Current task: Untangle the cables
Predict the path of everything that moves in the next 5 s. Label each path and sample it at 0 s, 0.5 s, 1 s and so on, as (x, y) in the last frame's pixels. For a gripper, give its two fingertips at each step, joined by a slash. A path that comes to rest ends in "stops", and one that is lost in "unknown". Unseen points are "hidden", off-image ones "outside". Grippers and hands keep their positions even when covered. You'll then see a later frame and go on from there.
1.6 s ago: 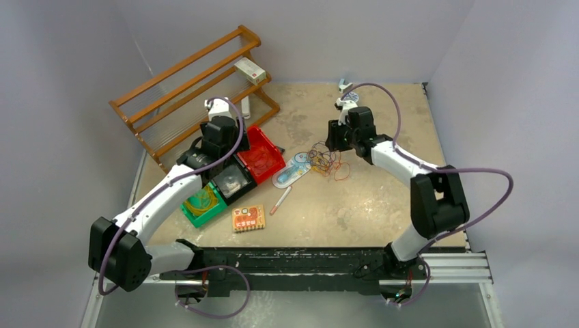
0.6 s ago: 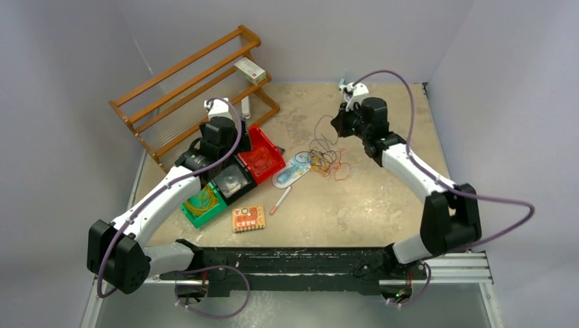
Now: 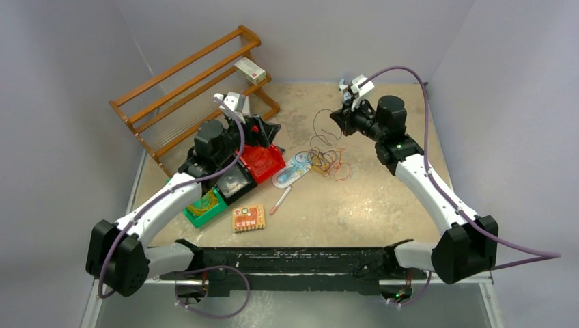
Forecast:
dark purple cable: (321, 142) (321, 143) (320, 144) (320, 144) (320, 141) (320, 130) (323, 125) (326, 109) (317, 88) (309, 84) (305, 93)
robot's left gripper: (259, 119)/(279, 125) (281, 123)/(297, 128) (289, 122)/(305, 125) (305, 127)/(313, 130) (315, 122)/(316, 123) (314, 105)/(314, 105) (319, 101)/(320, 102) (323, 81)/(323, 81) (313, 49)/(314, 49) (284, 47)/(285, 47) (284, 71)/(285, 71)
robot's right gripper: (331, 113)/(331, 113) (327, 117)/(327, 117) (326, 118)/(326, 118) (325, 119)/(325, 119) (326, 122)/(327, 122) (335, 137)/(346, 133) (321, 144)/(331, 137) (306, 134)/(313, 129) (310, 135)/(313, 133) (323, 124)/(324, 123) (331, 119)/(333, 119)

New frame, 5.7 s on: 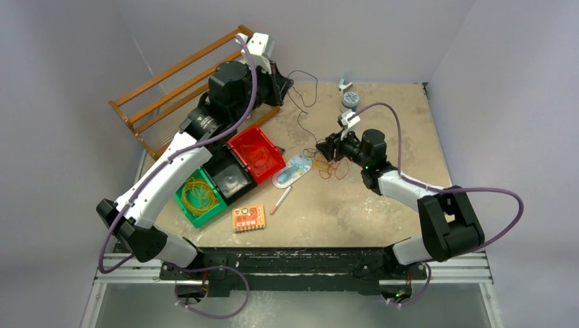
dark purple cable: (303, 107) (300, 106) (300, 102) (299, 97) (298, 92) (298, 96) (291, 110) (250, 127) (222, 142) (223, 161) (228, 173)
robot's left gripper: (292, 80)/(293, 80) (291, 80)/(292, 80) (291, 76)/(292, 76) (290, 73)/(291, 74) (276, 73)/(277, 73) (273, 74)/(274, 75) (259, 100)/(260, 100) (217, 123)/(218, 123) (174, 138)/(175, 137) (171, 145)/(172, 144) (189, 148)/(190, 148)
robot's right gripper: (316, 144)/(324, 138) (309, 147)/(315, 142) (293, 153)/(301, 143) (287, 143)/(293, 137) (303, 113)/(303, 113) (329, 71)/(329, 71) (304, 98)/(304, 98) (251, 113)/(251, 113) (212, 128)/(212, 128) (205, 147)/(205, 147) (220, 166)/(223, 161)

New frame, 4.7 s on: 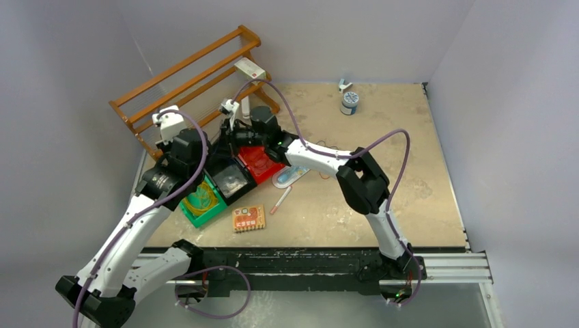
dark purple cable: (327, 155) (327, 155) (327, 155) (327, 155) (327, 155) hidden (327, 155) (327, 155) (327, 155) (328, 144) (342, 111)
robot's left gripper: (178, 146)/(179, 146) (193, 147)/(194, 147) (207, 152)/(207, 151) (216, 165)/(217, 165) (209, 165)/(217, 162) (213, 148)/(223, 145) (251, 147)/(261, 146) (253, 145)/(263, 145) (252, 144)/(263, 145) (255, 139)/(266, 140) (268, 124)/(278, 125)
robot's right gripper: (208, 151)/(208, 150) (225, 165)/(229, 158) (254, 158)/(261, 151) (259, 151)/(267, 144) (260, 150)/(268, 144) (279, 137)/(288, 132) (323, 134)/(333, 132) (322, 142)/(329, 141) (321, 144)/(324, 143) (327, 128)/(327, 128) (344, 87)/(344, 87)

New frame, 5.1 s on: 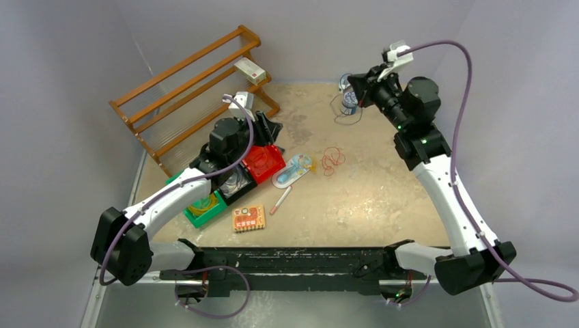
dark purple cable: (346, 102) (346, 117) (333, 112) (282, 113) (240, 125) (218, 143) (220, 155) (223, 163) (225, 167) (227, 170) (228, 172)
robot's left gripper: (271, 123)/(281, 124) (279, 118)/(288, 120) (262, 122)/(272, 122) (192, 131)/(204, 126) (148, 148)/(159, 140) (133, 161)/(144, 151) (136, 160)/(148, 150) (144, 158)/(156, 149) (149, 156)/(160, 148) (153, 154)/(164, 146) (155, 153)/(166, 146)
robot's right gripper: (350, 76)/(350, 76) (354, 68)/(354, 68) (331, 76)/(331, 76) (282, 85)/(282, 85) (229, 92)/(229, 92) (205, 105)/(205, 105) (206, 123)/(206, 123) (211, 137)/(211, 137) (212, 158)/(212, 158) (219, 156)/(219, 156) (219, 162)/(221, 159)

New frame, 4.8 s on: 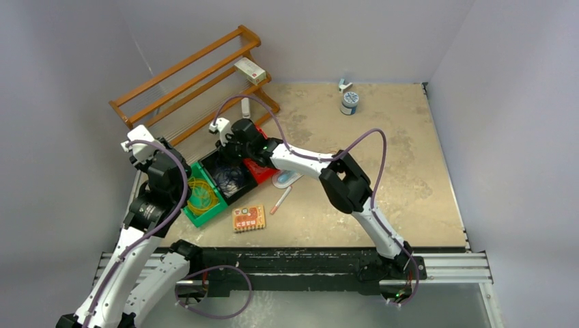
yellow cable: hidden hidden hidden (310, 165) (310, 165) (310, 165) (310, 165) (310, 165) (311, 145) (304, 132) (296, 136)
robot's left gripper: (154, 154)/(165, 146) (156, 153)/(168, 145) (184, 149)/(197, 144) (233, 150)/(245, 148) (238, 146)/(250, 145) (234, 145)/(246, 144) (233, 146)/(245, 145) (233, 146)/(246, 145) (235, 145)/(247, 144) (256, 135)/(271, 136) (259, 121)/(271, 120)
robot's right gripper: (220, 161)/(220, 160) (218, 157)/(222, 151) (259, 141)/(265, 135) (325, 134)/(334, 132) (316, 150)/(323, 147) (309, 151)/(317, 148) (306, 157)/(314, 154) (304, 159)/(307, 158) (309, 135)/(309, 135) (309, 122)/(309, 122) (300, 127)/(300, 127)

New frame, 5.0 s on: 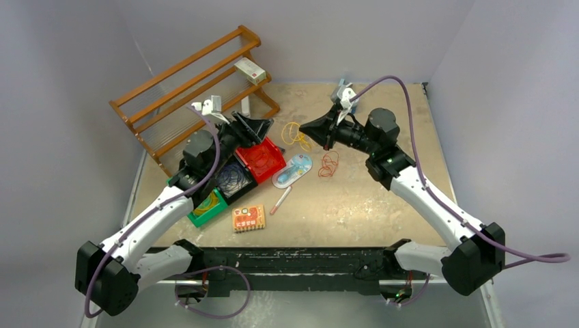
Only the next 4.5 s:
yellow cable: (295, 136) (296, 136) (298, 136) (275, 140) (257, 143) (262, 134) (268, 135) (265, 126) (262, 122) (260, 120)
robot's left gripper: (260, 121)/(272, 119) (277, 131)/(285, 131) (283, 133)/(283, 133) (239, 125)/(240, 125) (240, 128)/(241, 128) (252, 120)/(253, 120) (257, 122)/(258, 123) (258, 121)/(259, 121) (255, 116)/(256, 116) (250, 119)/(251, 119)
robot's right gripper: (300, 127)/(300, 127) (300, 126)/(300, 126) (303, 123)/(303, 123) (335, 109)/(335, 109) (315, 123)/(323, 117) (280, 136)/(290, 121) (265, 122)/(276, 108) (259, 118)/(269, 108) (270, 112)/(275, 109) (285, 113)/(289, 112)

